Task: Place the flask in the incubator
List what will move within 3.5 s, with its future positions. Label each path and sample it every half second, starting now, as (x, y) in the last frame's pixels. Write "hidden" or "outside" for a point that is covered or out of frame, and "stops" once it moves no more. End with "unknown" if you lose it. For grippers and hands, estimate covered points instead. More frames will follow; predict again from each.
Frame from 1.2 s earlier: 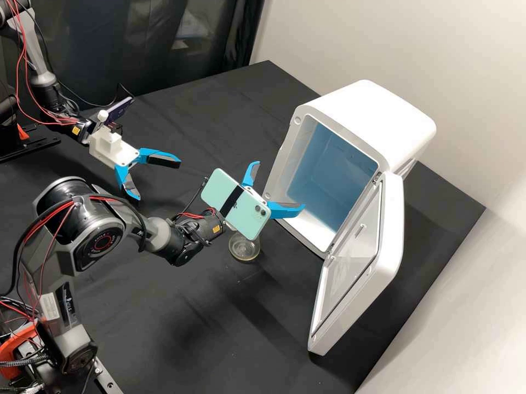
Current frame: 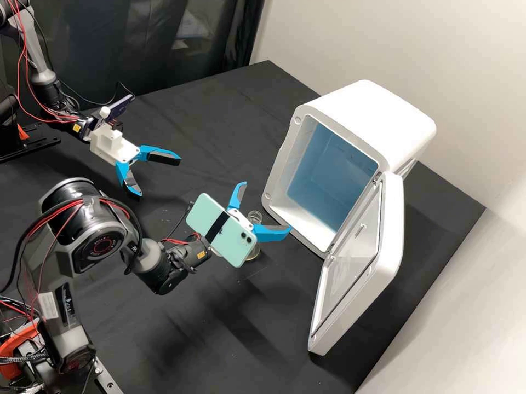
robot's right gripper: (263, 223) (253, 243) (258, 246) (259, 246) (259, 246) (259, 246) (259, 246) (266, 251)

